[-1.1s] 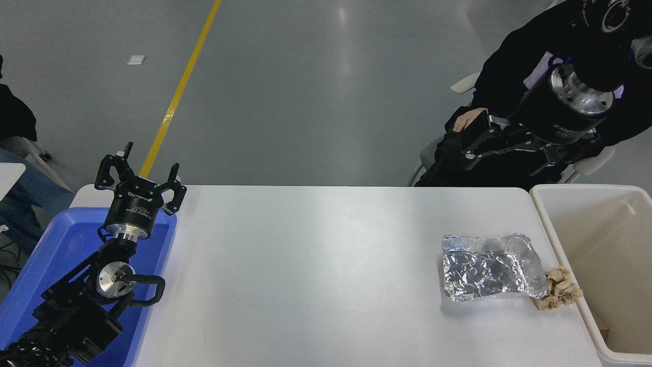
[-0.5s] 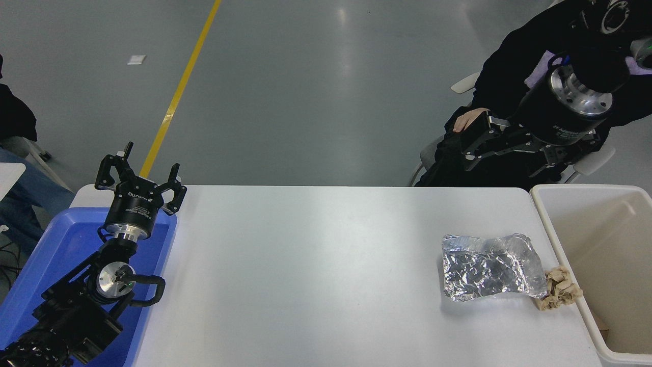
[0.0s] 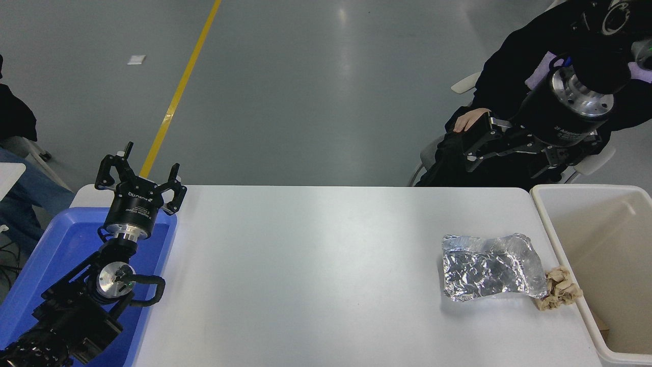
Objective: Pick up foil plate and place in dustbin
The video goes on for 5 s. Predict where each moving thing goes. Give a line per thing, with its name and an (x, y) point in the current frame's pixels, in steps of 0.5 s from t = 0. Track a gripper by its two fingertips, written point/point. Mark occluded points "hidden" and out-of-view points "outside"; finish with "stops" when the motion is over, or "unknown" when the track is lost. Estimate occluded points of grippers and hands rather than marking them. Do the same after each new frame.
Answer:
robot's right gripper: (476, 168)/(534, 173) (480, 185)/(538, 191) (504, 201)/(556, 205) (517, 235)/(562, 228) (521, 259)/(564, 258) (516, 260)/(557, 260) (520, 261)/(551, 262) (523, 263)/(544, 264) (530, 266)/(537, 266) (533, 269)/(533, 269) (526, 265)/(526, 265)

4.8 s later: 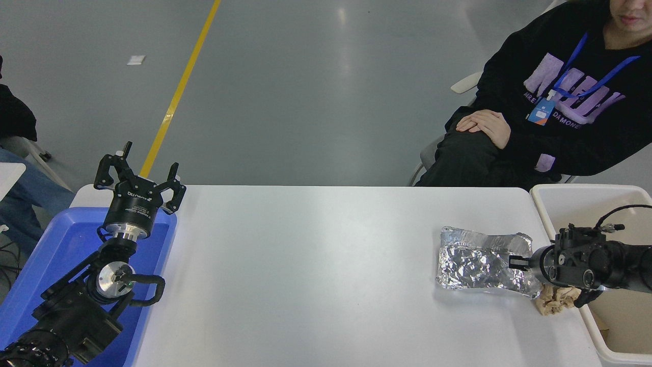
crumpled foil plate: (487, 262) (470, 265) (451, 264) (466, 201) (521, 169) (584, 167) (634, 199) (636, 228) (634, 232) (616, 274) hidden
robot's right gripper: (531, 268)/(531, 268) (522, 265)/(522, 265) (501, 268)/(501, 268) (520, 200)/(520, 200) (548, 175)/(548, 175) outside outside outside outside outside outside

